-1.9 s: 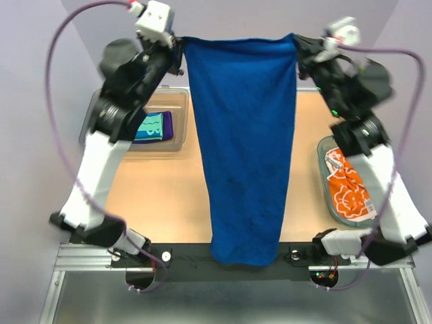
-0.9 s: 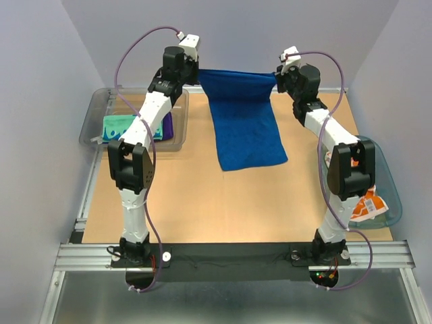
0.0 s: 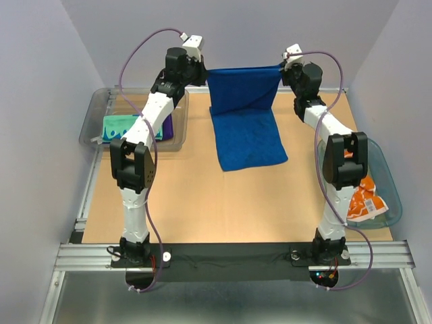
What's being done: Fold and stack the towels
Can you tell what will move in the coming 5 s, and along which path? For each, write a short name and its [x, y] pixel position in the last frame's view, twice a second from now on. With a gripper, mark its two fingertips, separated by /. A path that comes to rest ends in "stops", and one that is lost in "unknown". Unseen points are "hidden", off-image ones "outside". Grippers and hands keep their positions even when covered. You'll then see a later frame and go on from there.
blue towel: [246, 118] [247, 124] [248, 129] [249, 135] [250, 140] [250, 174] [250, 160] [250, 142] [251, 142] [247, 144] [240, 142]
robot's left gripper: [207, 74]/[207, 74] [208, 83]/[208, 83] [208, 88]/[208, 88] [219, 113]/[219, 113] [222, 146]/[222, 146] [217, 187]/[217, 187] [205, 114]/[205, 114] [192, 78]/[192, 78] [163, 85]/[163, 85] [158, 71]/[158, 71] [187, 44]/[187, 44]
robot's right gripper: [283, 64]/[283, 64] [284, 64]/[284, 64] [285, 81]/[285, 81] [285, 102]/[285, 102] [279, 153]/[279, 153] [275, 180]/[275, 180] [298, 115]/[298, 115] [315, 73]/[315, 73] [344, 80]/[344, 80] [345, 66]/[345, 66] [295, 52]/[295, 52]

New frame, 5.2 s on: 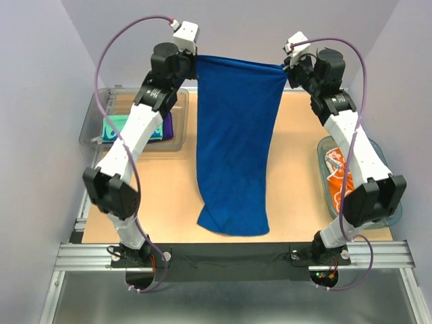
blue towel: [237, 141] [239, 143] [241, 145] [241, 148] [242, 153] [242, 157] [242, 157] [242, 159] stops
robot's left gripper: [195, 57]/[195, 57] [196, 71]/[196, 71] [202, 99]/[202, 99] [199, 103]/[199, 103] [205, 127]/[205, 127] [204, 116]/[204, 116] [203, 142]/[203, 142] [206, 166]/[206, 166] [205, 159]/[205, 159] [203, 152]/[203, 152] [202, 178]/[207, 179]
robot's right gripper: [285, 64]/[285, 64] [276, 79]/[276, 79] [278, 98]/[278, 98] [281, 101]/[281, 101] [278, 129]/[278, 129] [277, 137]/[277, 137] [280, 138]/[280, 138] [279, 158]/[279, 158] [279, 161]/[279, 161] [278, 161]/[278, 161] [275, 174]/[278, 173]

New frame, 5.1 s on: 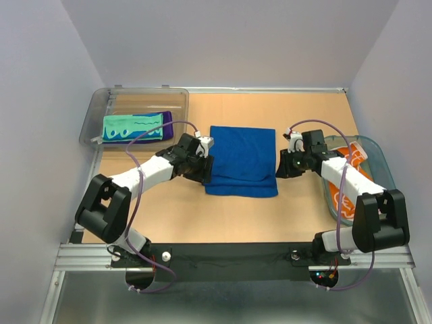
blue towel: [242, 162] [242, 162] [241, 162] [241, 162] [241, 154] stops
robot's left gripper: [201, 178]/[212, 181] [204, 172]/[218, 175] [204, 169]/[217, 169] [212, 154]/[222, 153] [214, 144]/[220, 143] [205, 147]/[215, 145] [195, 180]/[205, 178] [195, 181]/[209, 177] [208, 162]/[220, 158] [207, 168]/[219, 167] [213, 171]/[224, 172]
robot's right gripper: [275, 175]/[278, 175] [272, 162]/[279, 161] [265, 162]/[272, 162] [263, 162]/[271, 162] [260, 144]/[267, 144] [263, 150]/[268, 150] [268, 173]/[270, 173] [278, 175]/[283, 176] [277, 169]/[288, 172] stops

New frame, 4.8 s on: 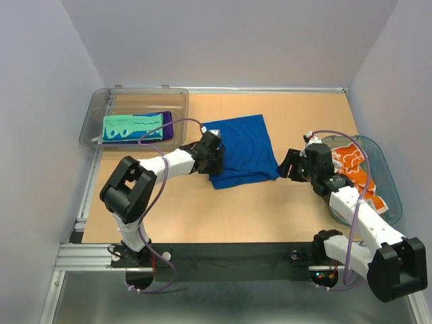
blue towel: [240, 151] [240, 151] [238, 157] [236, 161] stops
robot's left gripper: [212, 171]/[223, 171] [215, 175]/[226, 177] [217, 186]/[219, 187] [209, 197]/[217, 199] [204, 203]/[215, 202] [212, 202]/[216, 202] [209, 199]/[209, 199] [199, 197]/[202, 196] [210, 202]/[220, 200] [210, 203]/[217, 202] [213, 203]/[213, 203]
robot's right gripper: [276, 169]/[287, 171] [275, 170]/[286, 172] [274, 173]/[285, 174] [273, 176]/[284, 178] [274, 182]/[282, 185] [273, 182]/[278, 184] [276, 183]/[276, 183] [279, 183]/[279, 183] [278, 184]/[278, 184] [278, 182]/[278, 182] [278, 180]/[278, 180]

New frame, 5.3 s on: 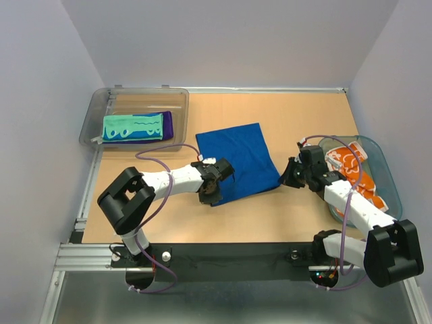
blue towel: [237, 164] [237, 164] [237, 163] [237, 165] [237, 166] [237, 163] [235, 150] [234, 137] [235, 143] [237, 154] [237, 159]
robot's left gripper: [211, 203]/[211, 203] [205, 197]/[205, 197] [204, 192]/[204, 192] [206, 183]/[206, 183] [204, 197]/[204, 197] [202, 156]/[202, 156] [188, 86]/[188, 86] [192, 80]/[192, 80] [192, 91]/[192, 91] [194, 117]/[194, 117] [196, 136]/[196, 136]
robot's right gripper: [277, 181]/[277, 181] [278, 171]/[278, 171] [278, 164]/[278, 164] [277, 162]/[277, 162] [278, 163]/[278, 163] [279, 136]/[279, 136] [268, 81]/[268, 81] [270, 66]/[270, 66] [271, 85]/[271, 85] [276, 108]/[276, 108] [276, 133]/[276, 133]

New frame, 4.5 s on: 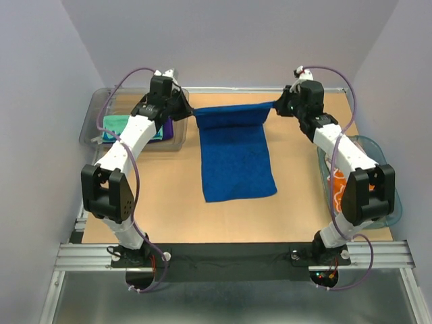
blue towel: [237, 153] [237, 159] [237, 161] [237, 163] [238, 165] [239, 168] [240, 170] [240, 170] [241, 171] stops
robot's left gripper: [193, 112]/[193, 112] [196, 134]/[196, 134] [196, 143]/[196, 143] [199, 175]/[199, 175] [205, 196]/[205, 196] [204, 190]/[204, 190] [207, 189]/[207, 189] [207, 191]/[207, 191] [205, 196]/[205, 196] [203, 208]/[213, 207] [208, 199]/[216, 198]
robot's right gripper: [275, 103]/[275, 103] [276, 130]/[276, 130] [277, 137]/[277, 137] [280, 163]/[280, 163] [280, 185]/[280, 185] [281, 184]/[281, 184] [282, 183]/[282, 183] [282, 184]/[282, 184] [282, 186]/[282, 186] [280, 199]/[286, 202] [276, 182]/[280, 183]

